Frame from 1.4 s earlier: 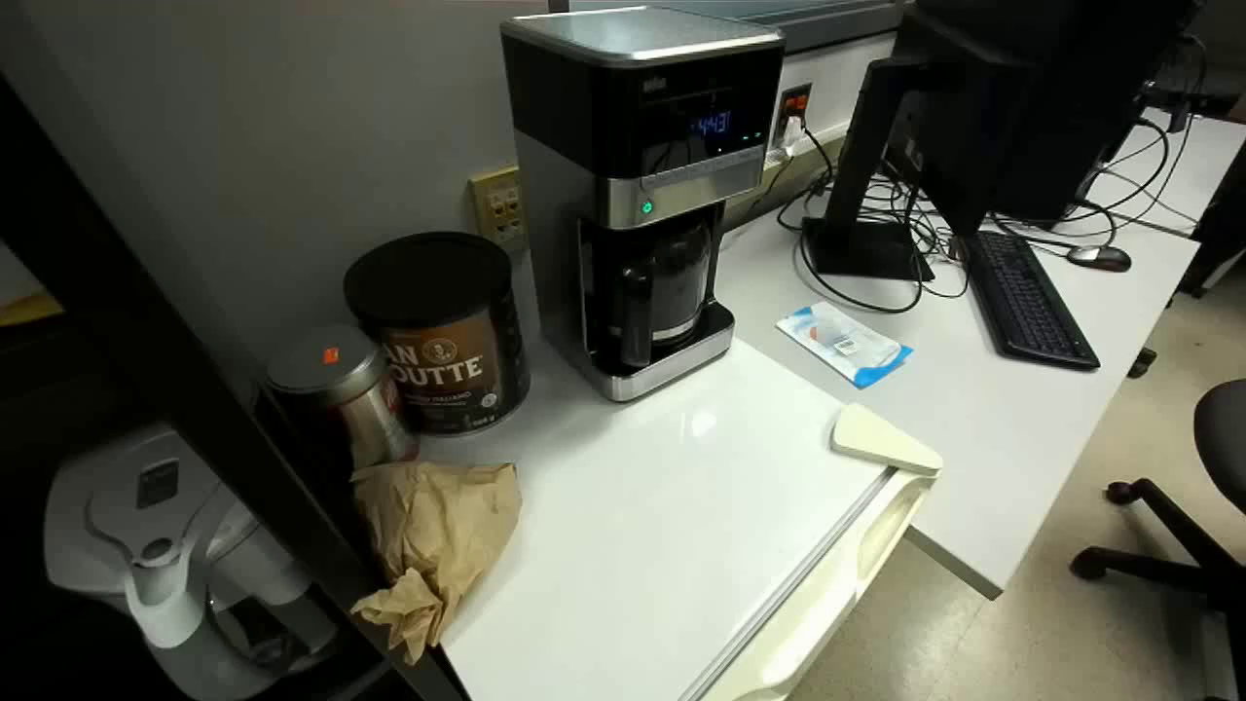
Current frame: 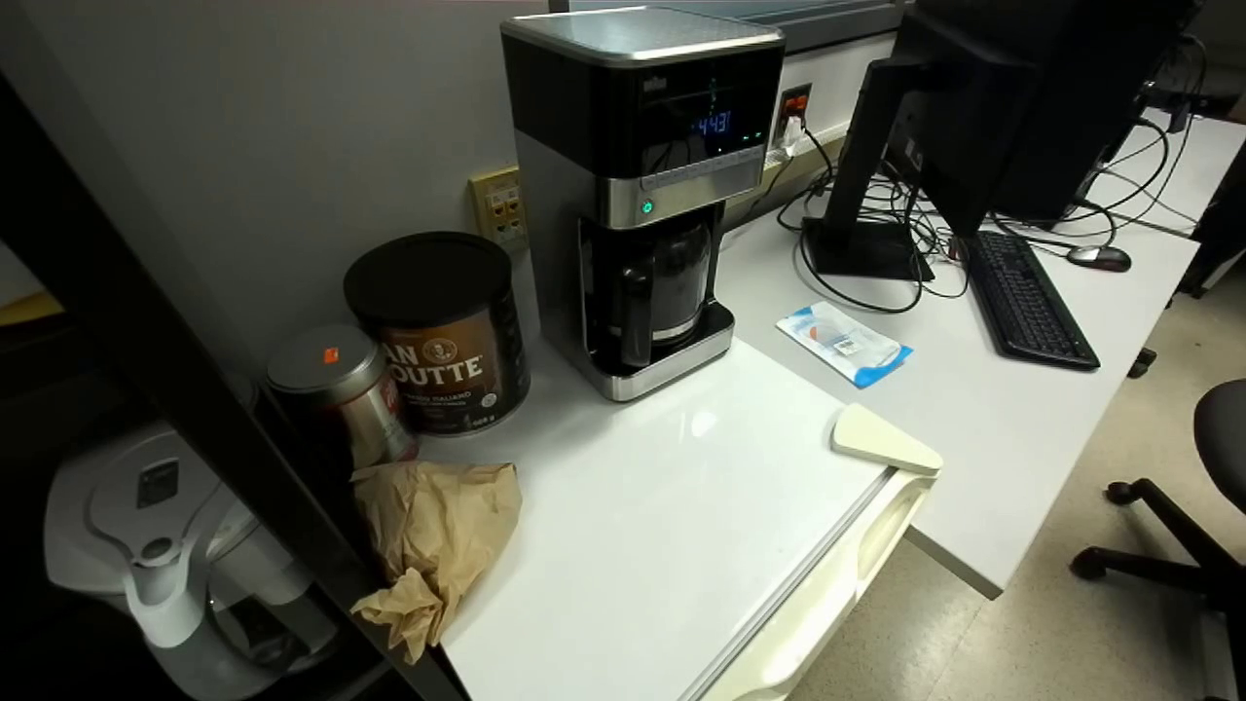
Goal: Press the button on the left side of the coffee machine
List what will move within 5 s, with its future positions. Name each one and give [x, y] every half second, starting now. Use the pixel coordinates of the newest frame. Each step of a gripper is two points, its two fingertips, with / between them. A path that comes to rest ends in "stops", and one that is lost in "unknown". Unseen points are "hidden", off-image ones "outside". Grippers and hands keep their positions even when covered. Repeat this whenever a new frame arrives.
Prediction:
black robot gripper: outside [1155, 216]/[1159, 209] [983, 221]/[987, 214] [873, 186]/[877, 178] [791, 215]/[795, 208] [741, 227]/[747, 219] [709, 227]/[715, 219] [684, 222]/[690, 214] [663, 217]/[669, 210] [652, 215]/[658, 207] [648, 213]/[653, 206]

